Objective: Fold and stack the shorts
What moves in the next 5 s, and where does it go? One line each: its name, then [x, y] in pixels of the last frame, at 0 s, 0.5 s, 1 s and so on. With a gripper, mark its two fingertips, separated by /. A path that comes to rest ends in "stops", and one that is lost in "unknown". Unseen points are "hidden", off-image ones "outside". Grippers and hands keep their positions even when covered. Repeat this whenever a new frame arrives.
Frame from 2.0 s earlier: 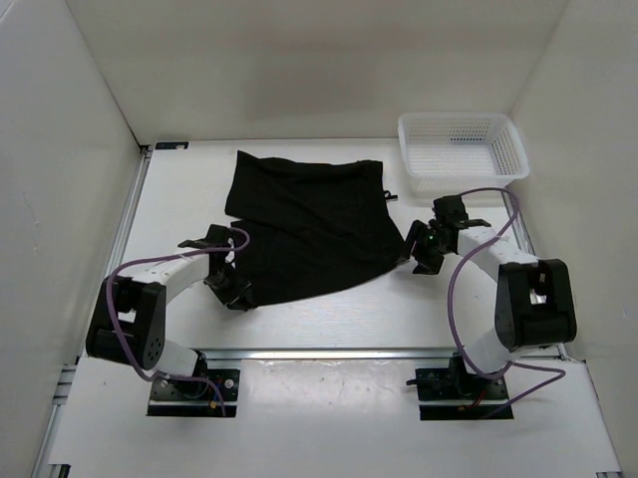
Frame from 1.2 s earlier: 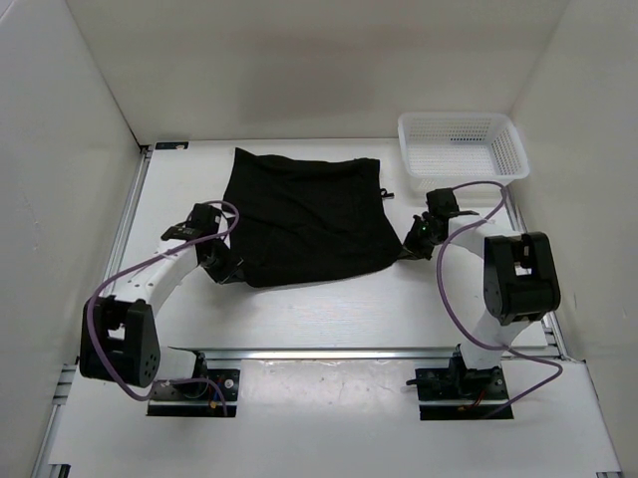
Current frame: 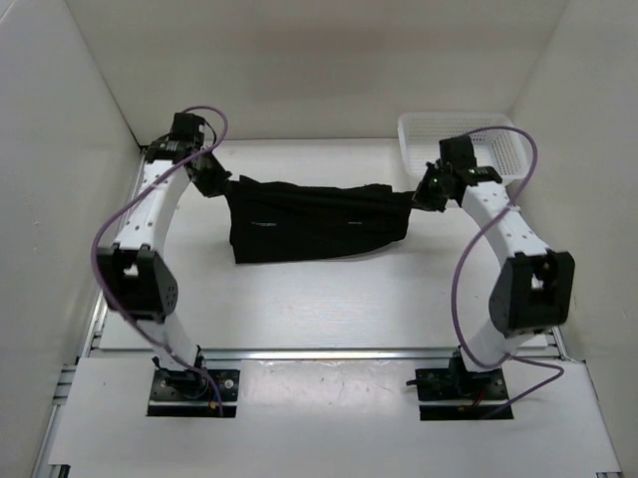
black shorts: [316, 219] [313, 206] [313, 208] [314, 208] [314, 216] [321, 238] [323, 243] [311, 242] [307, 243] [315, 244] [324, 246]
robot's left gripper: [229, 190]/[229, 190] [220, 170]/[242, 152] [218, 246]/[244, 230] [237, 245]/[238, 244] [228, 247]/[228, 247] [209, 260]/[231, 246] [225, 249]/[254, 241] [250, 245]/[250, 245] [216, 213]/[216, 213] [298, 192]/[298, 192] [325, 246]/[356, 257]
robot's right gripper: [412, 205]/[412, 205] [376, 169]/[401, 179] [384, 218]/[410, 229] [385, 215]/[395, 220] [386, 243]/[386, 243] [390, 262]/[412, 268] [394, 249]/[426, 258] [403, 247]/[436, 256] [402, 248]/[435, 257] [398, 250]/[431, 258] [400, 255]/[433, 264]

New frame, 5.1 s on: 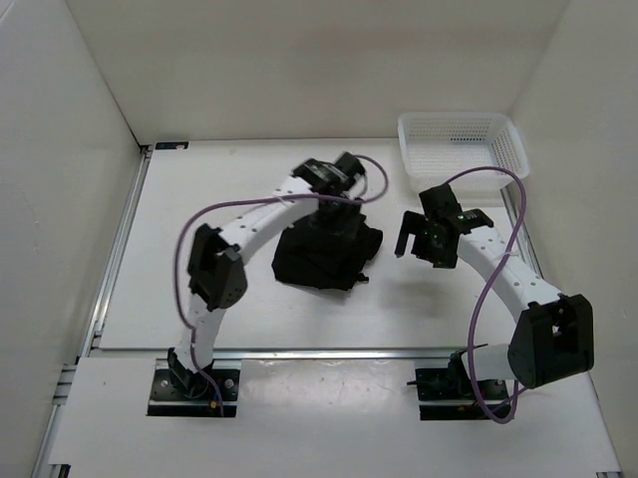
black shorts: [325, 246] [325, 245] [325, 245] [325, 245] [325, 245] [329, 249] [337, 260] [340, 266] [338, 269] [320, 259] [314, 255]
robot's left gripper: [312, 234]/[344, 242] [295, 221]/[299, 221] [268, 230]/[271, 230] [246, 227]/[250, 226] [245, 227]/[249, 226] [241, 224]/[246, 223] [258, 230]/[263, 229] [316, 262]/[318, 262] [331, 285]/[332, 285] [292, 236]/[297, 235] [230, 206]/[260, 199]
robot's right gripper: [400, 255]/[433, 264] [388, 231]/[395, 232] [324, 259]/[345, 256] [323, 269]/[345, 267] [331, 273]/[333, 273] [348, 256]/[348, 256] [364, 300]/[378, 296] [358, 244]/[383, 243] [374, 268]/[374, 268] [344, 242]/[362, 247] [423, 205]/[457, 216]

